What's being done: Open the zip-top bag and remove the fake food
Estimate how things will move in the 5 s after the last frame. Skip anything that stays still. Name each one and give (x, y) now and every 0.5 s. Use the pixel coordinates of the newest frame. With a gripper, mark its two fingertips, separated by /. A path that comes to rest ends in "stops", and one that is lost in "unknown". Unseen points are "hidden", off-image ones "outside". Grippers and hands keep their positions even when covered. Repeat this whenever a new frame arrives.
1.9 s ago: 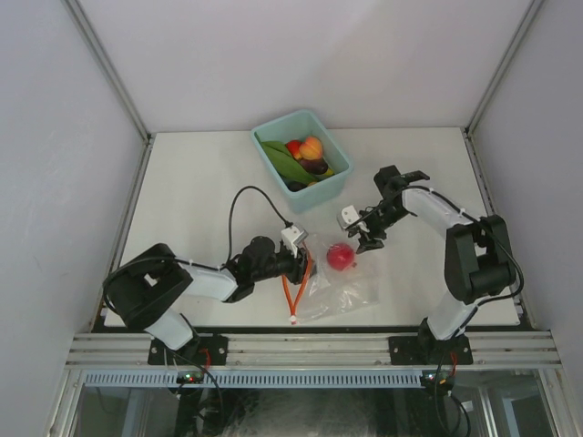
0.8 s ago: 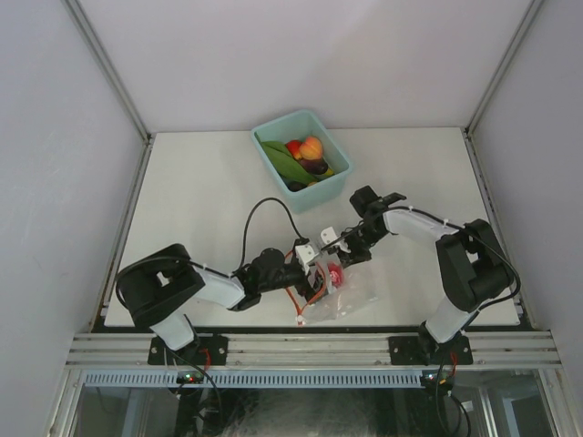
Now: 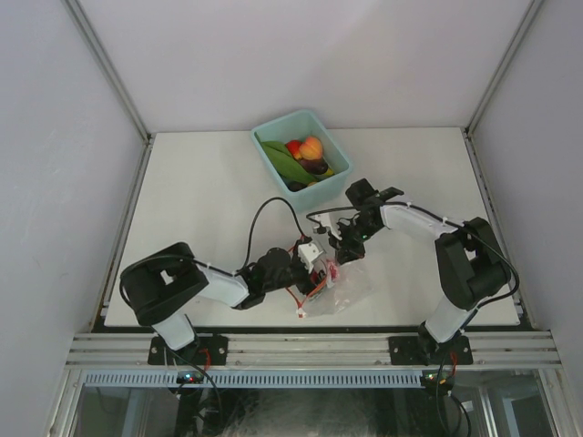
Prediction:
red fake apple: (324, 274) (310, 261) (303, 251) (297, 249) (288, 246) (285, 242) (296, 236) (310, 228) (317, 224) (318, 222) (321, 212)
clear zip-top bag with orange zipper: (330, 280) (332, 269) (330, 261) stops
robot's left gripper: (320, 263)/(333, 283) (311, 253)/(327, 271) (296, 248)/(314, 258) (289, 249)/(307, 255) (281, 247)/(298, 251) (278, 244)/(291, 243) (299, 234)/(303, 226) (316, 228)/(314, 219) (325, 227)/(323, 218) (325, 229)/(323, 218) (299, 220)/(303, 216)
robot's right gripper: (336, 264)/(336, 264) (343, 248)/(343, 247) (346, 239)/(347, 239) (349, 237)/(349, 235) (351, 240)/(353, 222) (350, 233)/(347, 206) (333, 235)/(328, 197) (322, 240)/(317, 199) (316, 242)/(310, 206) (315, 241)/(310, 208) (319, 231)/(317, 198)

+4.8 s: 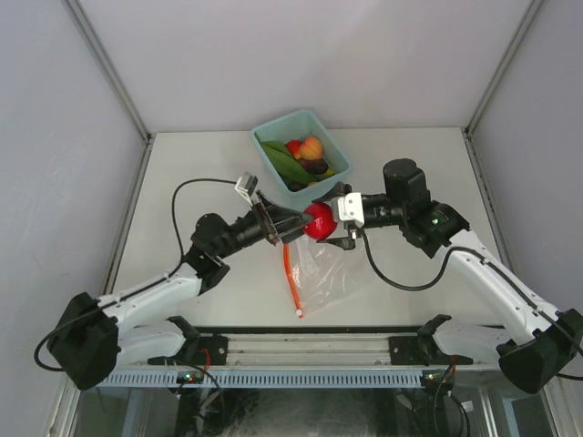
red fake apple: (319, 221) (323, 199) (312, 161) (299, 144) (291, 142) stops
robot's left gripper: (314, 224)/(313, 217) (275, 223)/(288, 218) (241, 218)/(254, 208) (234, 226)/(246, 214) (234, 231)/(246, 218) stops
robot's right gripper: (317, 237)/(313, 203) (318, 214)/(320, 183) (305, 166)/(315, 144) (289, 154)/(305, 138) (284, 154)/(300, 139) (282, 145)/(300, 130) (281, 139)/(299, 125) (284, 139)/(301, 125) (286, 142)/(303, 127) (284, 144)/(304, 125) (286, 143)/(304, 122)

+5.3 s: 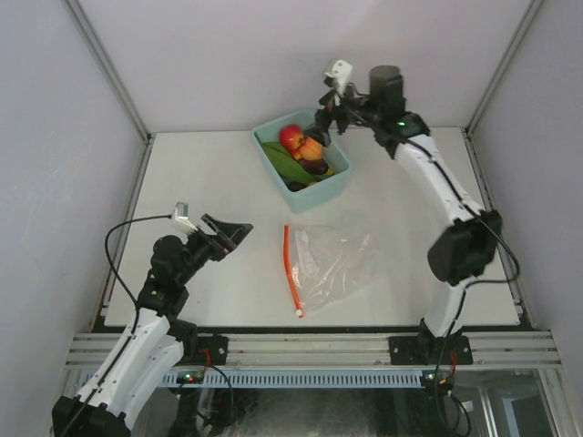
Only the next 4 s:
robot's left gripper: (238, 235)/(250, 225) (245, 237)/(261, 230) (205, 184)/(229, 180) (165, 174)/(190, 171) (152, 179)/(179, 174) (150, 184)/(177, 180) (151, 185)/(179, 180) (155, 186)/(183, 181) (156, 186)/(184, 182)
robot's right gripper: (304, 131)/(320, 102) (378, 167)/(396, 144) (441, 143)/(478, 131) (433, 118)/(477, 103) (433, 122)/(477, 110) (431, 126)/(475, 114) stops

